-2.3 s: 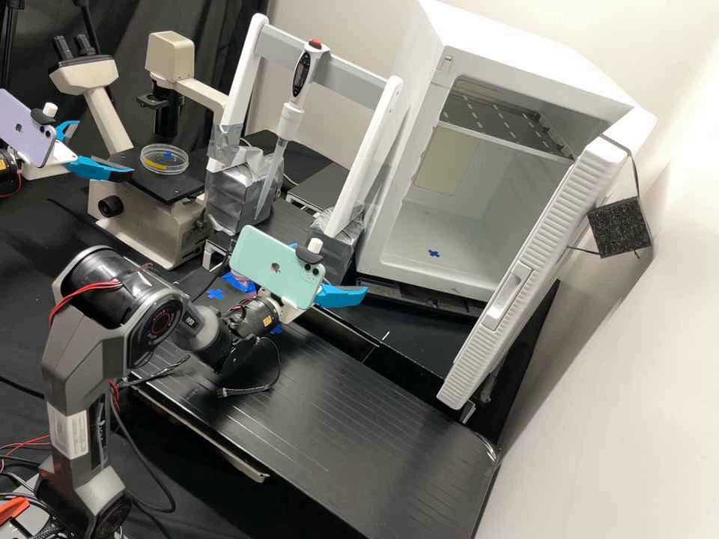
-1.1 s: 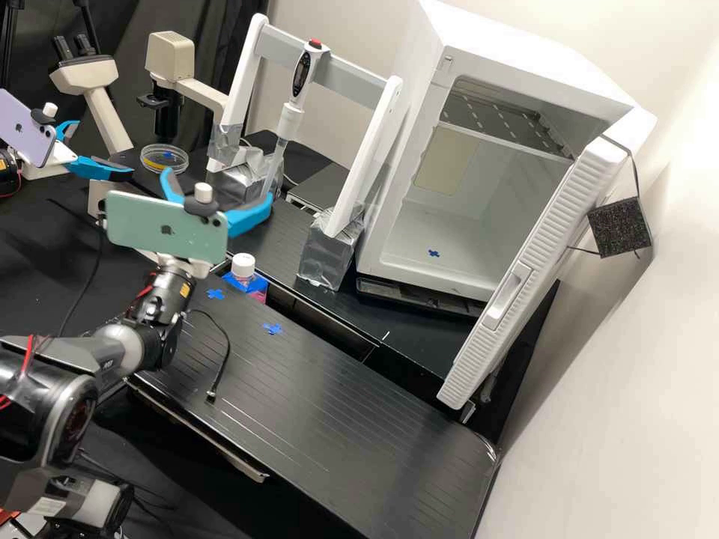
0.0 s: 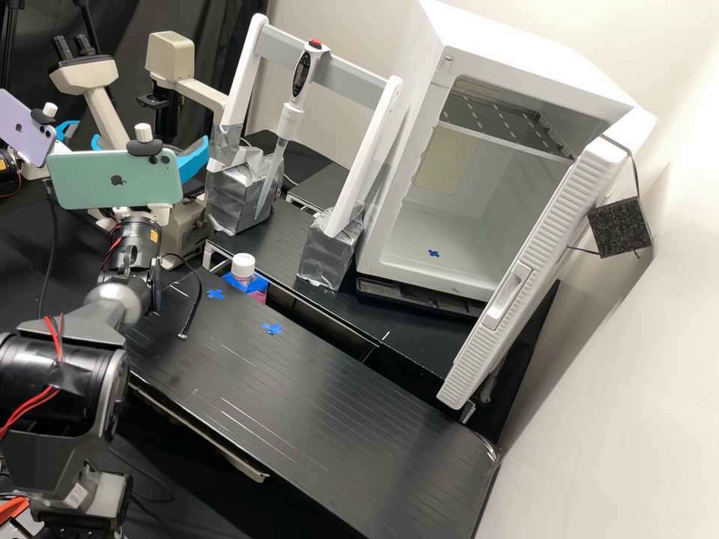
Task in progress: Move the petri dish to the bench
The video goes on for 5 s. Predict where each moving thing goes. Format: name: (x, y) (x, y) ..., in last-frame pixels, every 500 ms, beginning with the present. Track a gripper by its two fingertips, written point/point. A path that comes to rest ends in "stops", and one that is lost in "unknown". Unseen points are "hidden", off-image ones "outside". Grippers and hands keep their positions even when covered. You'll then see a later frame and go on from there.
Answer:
robot's right gripper: (213, 145)/(118, 140) (188, 116)/(91, 114) (199, 150)/(117, 139) (210, 142)/(131, 132) (211, 139)/(135, 133) (212, 140)/(138, 138) (215, 147)/(143, 140) (214, 160)/(143, 150) (213, 165)/(142, 150) (199, 159)/(162, 151) (196, 160)/(159, 152)

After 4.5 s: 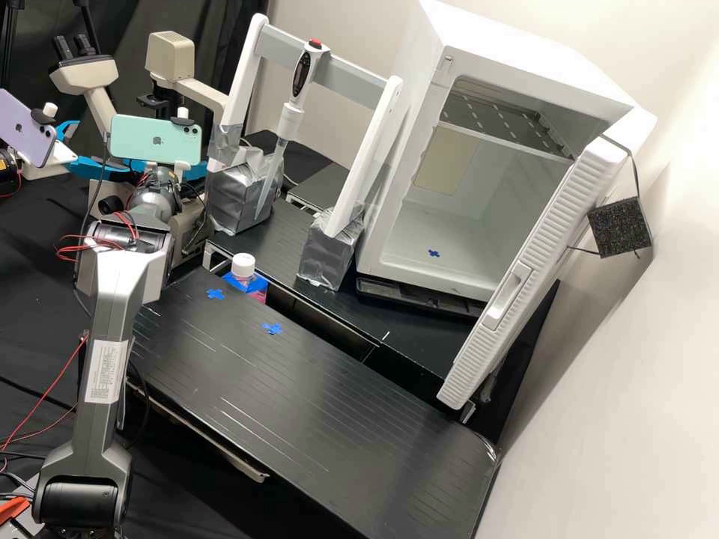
clear petri dish: hidden hidden hidden hidden hidden hidden hidden hidden hidden (185, 256) (219, 282)
robot's right gripper: (199, 159)/(162, 151) (196, 160)/(159, 152) (195, 163)/(157, 156) (195, 160)/(158, 154) (197, 164)/(160, 157) (208, 155)/(170, 146) (202, 175)/(163, 164) (189, 170)/(148, 160) (192, 195)/(147, 187) (203, 250)/(157, 238) (260, 301)/(221, 282)

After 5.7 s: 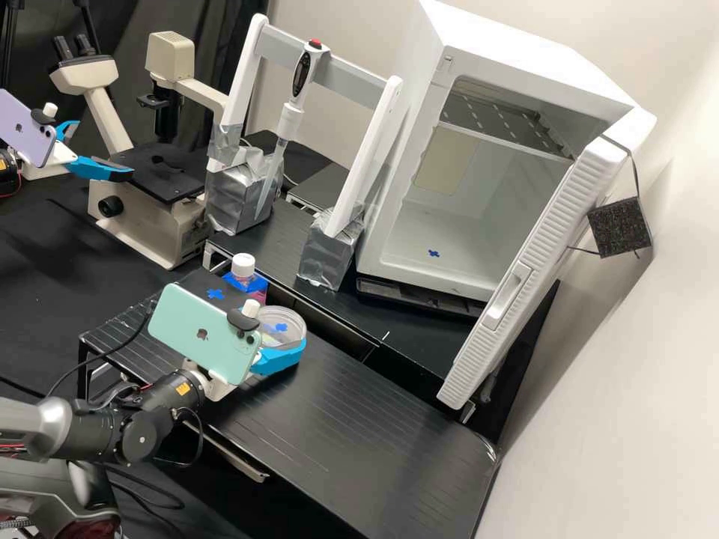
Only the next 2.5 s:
robot's right gripper: (304, 341)/(268, 317) (297, 342)/(260, 319) (300, 346)/(265, 322) (315, 358)/(246, 312) (312, 355)/(243, 307) (318, 333)/(247, 290)

